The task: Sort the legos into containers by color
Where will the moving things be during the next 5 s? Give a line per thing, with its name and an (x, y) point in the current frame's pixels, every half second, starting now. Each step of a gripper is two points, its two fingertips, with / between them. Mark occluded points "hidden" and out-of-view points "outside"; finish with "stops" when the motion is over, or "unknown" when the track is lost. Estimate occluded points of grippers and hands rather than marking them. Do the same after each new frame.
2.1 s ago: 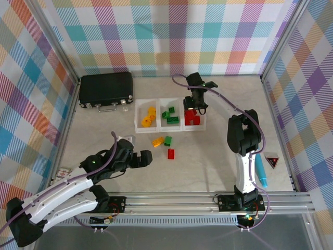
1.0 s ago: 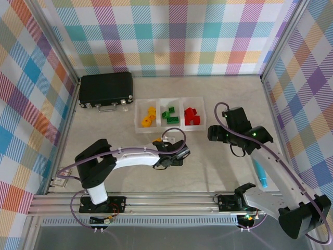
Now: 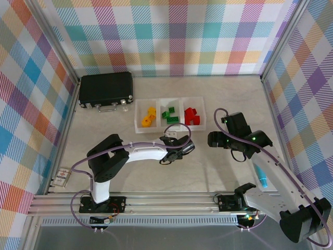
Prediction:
robot's left gripper: (166, 151)/(175, 151) (167, 153)/(173, 152) (181, 139)/(187, 139) (190, 111)/(196, 111) (190, 108)/(201, 109) (180, 102)/(199, 105) (124, 120)/(145, 119) (94, 144)/(111, 136) (89, 152)/(107, 144) stops
robot's right gripper: (212, 139)/(228, 140) (212, 140)/(228, 140) (214, 139)/(231, 140) (222, 142)/(238, 145) (224, 146)/(240, 150) (218, 147)/(233, 151) (201, 144)/(217, 147) (176, 138)/(193, 140) (162, 138)/(177, 140) (163, 137)/(175, 139) (165, 138)/(173, 139)

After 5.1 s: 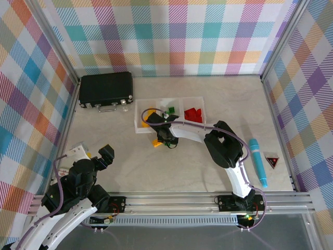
green lego brick: (168, 141) (170, 141) hidden (173, 112) stops
robot's left gripper: (90, 153)/(107, 145) (90, 153)/(107, 145) (90, 153)/(107, 145) (100, 151)/(119, 146) (141, 139)/(153, 155) (158, 139)/(162, 152) (159, 135)/(164, 146) (157, 133)/(161, 142) (157, 136)/(161, 145) (157, 137)/(161, 146) (158, 140)/(160, 145)
robot's right gripper: (165, 138)/(173, 139) (169, 138)/(174, 139) (167, 110)/(173, 110) (164, 109)/(176, 108) (179, 111)/(194, 110) (206, 129)/(221, 130) (209, 132)/(225, 133) (210, 135)/(226, 136) (211, 138)/(226, 138) (212, 140)/(228, 140) (214, 142)/(230, 142)

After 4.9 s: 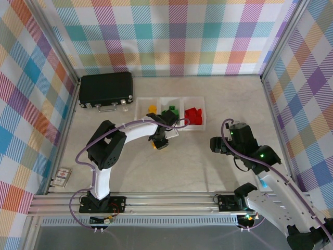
yellow lego brick: (158, 143) (158, 143) (158, 143) (158, 144) hidden hidden (148, 115) stops
robot's left gripper: (158, 140)/(160, 145) (156, 137)/(160, 145) (154, 137)/(158, 145) (155, 139)/(159, 147) (157, 142)/(158, 146) (153, 120)/(156, 124) (144, 110)/(147, 112) (138, 99)/(153, 109) (107, 111)/(128, 112) (91, 131)/(111, 127) (109, 126)/(127, 127)
robot's right gripper: (214, 142)/(230, 142) (214, 142)/(230, 142) (214, 143)/(229, 143) (214, 143)/(230, 143) (215, 143)/(230, 144) (215, 144)/(231, 144) (215, 144)/(231, 144) (215, 144)/(232, 144) (217, 138)/(237, 137) (221, 130)/(240, 131) (213, 124)/(231, 121)

